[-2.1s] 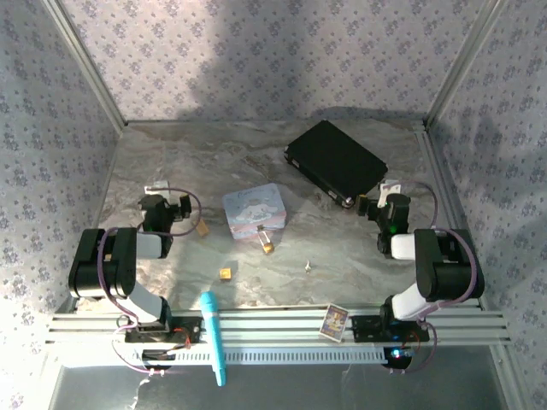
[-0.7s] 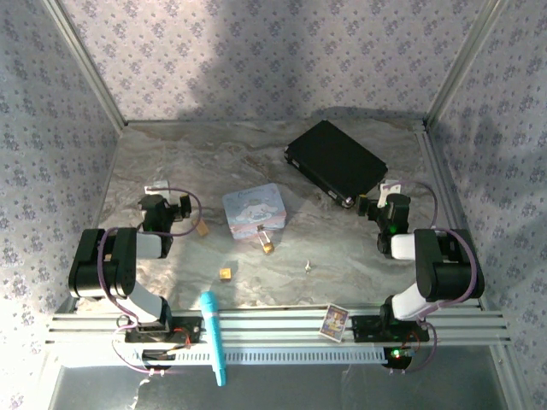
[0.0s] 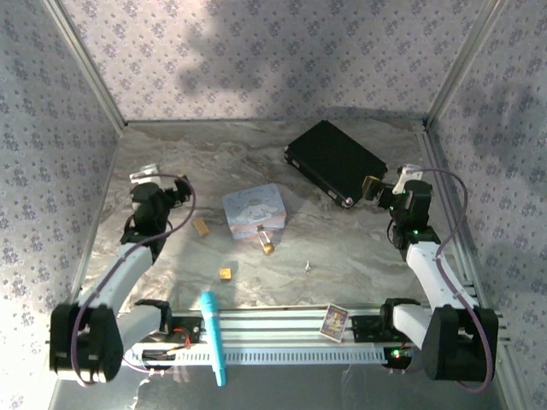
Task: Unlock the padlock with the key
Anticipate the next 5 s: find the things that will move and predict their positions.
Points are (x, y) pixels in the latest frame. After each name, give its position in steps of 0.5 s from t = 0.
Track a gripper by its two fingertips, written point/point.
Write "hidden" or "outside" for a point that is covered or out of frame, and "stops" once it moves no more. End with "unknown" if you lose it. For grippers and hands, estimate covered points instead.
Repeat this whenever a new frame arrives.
small silver key: (308, 267) (308, 267) hidden hidden hidden hidden hidden hidden hidden hidden (276, 242)
robot's left gripper: (149, 186)/(180, 178) (197, 213)/(219, 202) (242, 239)/(269, 234) (256, 246)/(284, 242) (250, 242)/(279, 238) (250, 241)/(277, 237) (265, 243)/(285, 235) (280, 251)/(288, 228) (291, 244)/(292, 223) (280, 238)/(280, 227) (273, 232)/(273, 231)
robot's right gripper: (372, 179)/(401, 185) (327, 222)/(351, 225) (306, 260)/(323, 258) (305, 270)/(317, 268) (307, 270)/(315, 268) (312, 268)/(312, 268) (301, 255)/(301, 255) (291, 250)/(291, 250) (275, 244)/(276, 244) (279, 240)/(280, 240) (280, 241)/(280, 241)

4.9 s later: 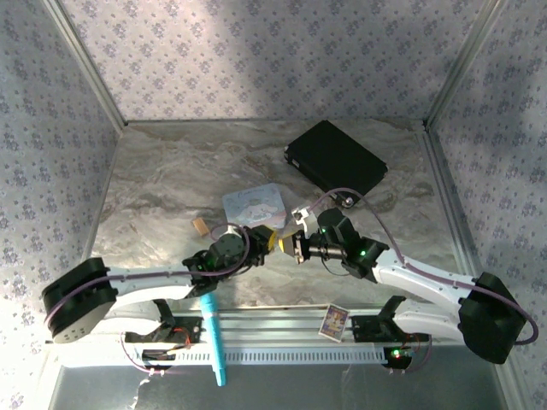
small silver key: (277, 243) (270, 237) (276, 219) (278, 218) (279, 219) (281, 221) (290, 230) (294, 237) (296, 244) (294, 248) (287, 252)
robot's left gripper: (275, 232)/(275, 230) (265, 229)/(265, 228) (273, 209)/(273, 209) (277, 207)/(277, 207) (280, 208)/(280, 208) (266, 209)/(279, 207) (245, 228)/(266, 220) (252, 248)/(272, 242) (258, 244)/(274, 237) (258, 245)/(269, 240) (259, 244)/(267, 240)
robot's right gripper: (280, 241)/(280, 241) (274, 242)/(286, 236) (279, 218)/(284, 215) (280, 218)/(281, 217) (280, 218)/(280, 218) (283, 222)/(283, 222) (294, 233)/(294, 233) (298, 239)/(298, 238) (301, 246)/(301, 246) (300, 248)/(300, 248) (291, 254)/(291, 254)

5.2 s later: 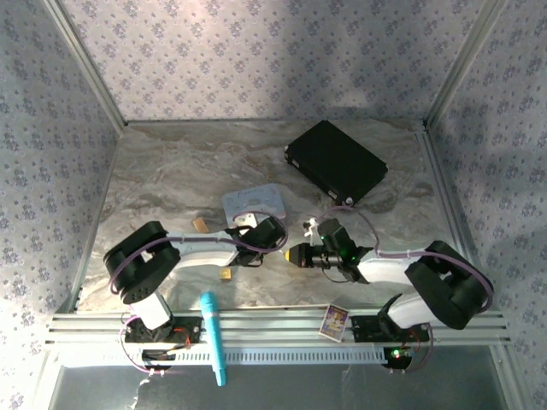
robot's left gripper: (260, 244)/(267, 240) (264, 243)/(269, 239) (266, 243)/(271, 239) (268, 242)/(272, 238) (269, 241)/(273, 237) stops

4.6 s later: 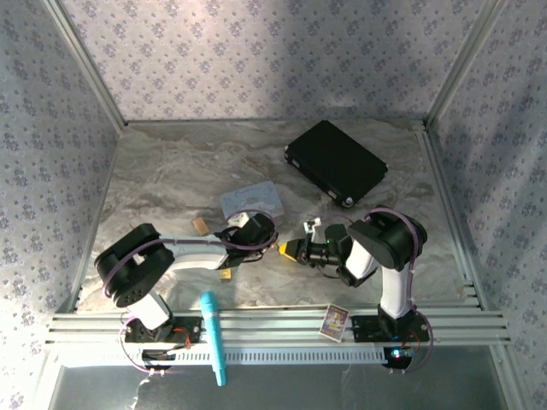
robot's right gripper: (281, 248)/(281, 248) (283, 244)/(283, 244) (282, 243)/(282, 243) (282, 244)/(282, 244) (281, 242)/(283, 244) (281, 241)/(289, 245) (284, 252)/(293, 249) (275, 253)/(284, 247) (277, 251)/(280, 248) stops

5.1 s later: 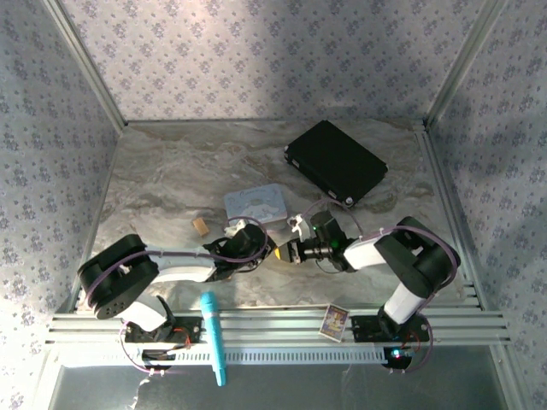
robot's left gripper: (270, 245)/(271, 244) (265, 248)/(267, 247) (256, 252)/(258, 251) (254, 250)/(258, 250) (251, 256)/(258, 255) (255, 256)/(264, 256) (253, 255)/(269, 256) (238, 241)/(269, 236) (201, 244)/(227, 231) (198, 253)/(224, 238) (200, 253)/(225, 239)
robot's right gripper: (277, 251)/(280, 250) (287, 245)/(296, 243) (295, 227)/(307, 226) (297, 233)/(310, 232) (300, 234)/(312, 233) (302, 237)/(315, 236) (304, 236)/(318, 236) (297, 238)/(321, 238) (261, 249)/(285, 243) (259, 251)/(277, 247) (256, 252)/(276, 247)

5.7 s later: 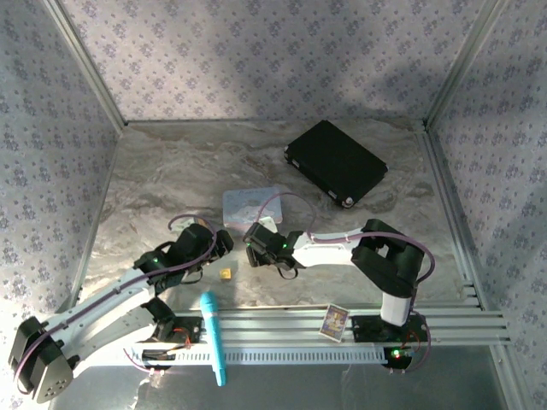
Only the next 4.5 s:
robot's left gripper: (201, 254)/(226, 240) (202, 250)/(229, 237) (215, 220)/(247, 223) (234, 210)/(256, 225) (242, 219)/(254, 232) (245, 220)/(254, 230) stops
robot's right gripper: (255, 253)/(274, 247) (264, 250)/(273, 247) (268, 249)/(274, 248) (277, 248)/(283, 246) (278, 245)/(284, 245) (275, 241)/(280, 242) (272, 233)/(275, 236) (272, 230)/(275, 234) (270, 224)/(273, 228) (275, 218)/(277, 222)

